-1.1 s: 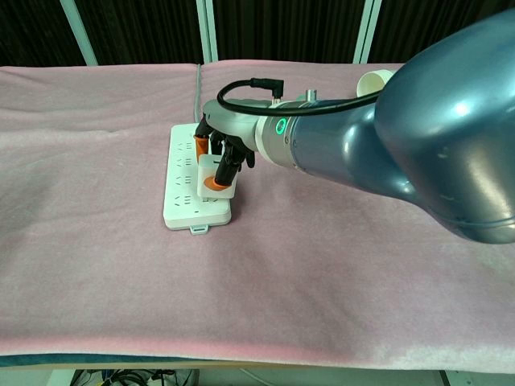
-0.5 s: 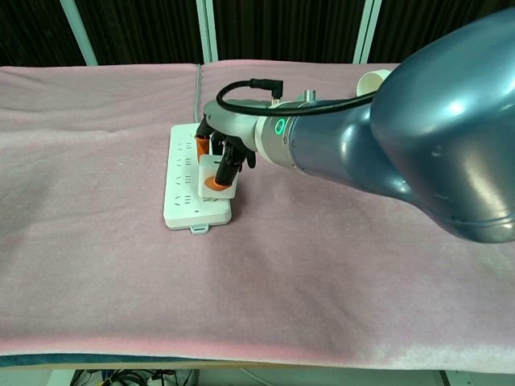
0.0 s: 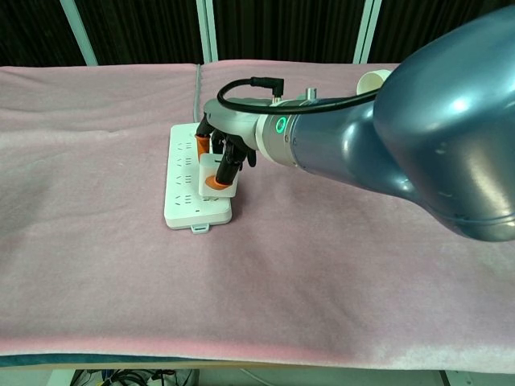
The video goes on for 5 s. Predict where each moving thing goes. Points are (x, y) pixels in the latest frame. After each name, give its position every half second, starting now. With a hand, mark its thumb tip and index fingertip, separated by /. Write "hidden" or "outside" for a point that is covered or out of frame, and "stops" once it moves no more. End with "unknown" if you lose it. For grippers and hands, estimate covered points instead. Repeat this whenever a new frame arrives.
white charger plug: (218, 176) (215, 177) (212, 179) (210, 181) (207, 183) (206, 186) (208, 188) stops
robot hand with orange fingertips: (208, 182)/(203, 162) (205, 184)/(198, 165) (203, 187)/(195, 168) (202, 190)/(194, 171) (199, 194)/(191, 173) (199, 197)/(190, 175) (202, 200)/(193, 178) (201, 204)/(192, 180) (207, 205)/(194, 176) (265, 168)/(241, 106) (332, 121)/(304, 54)

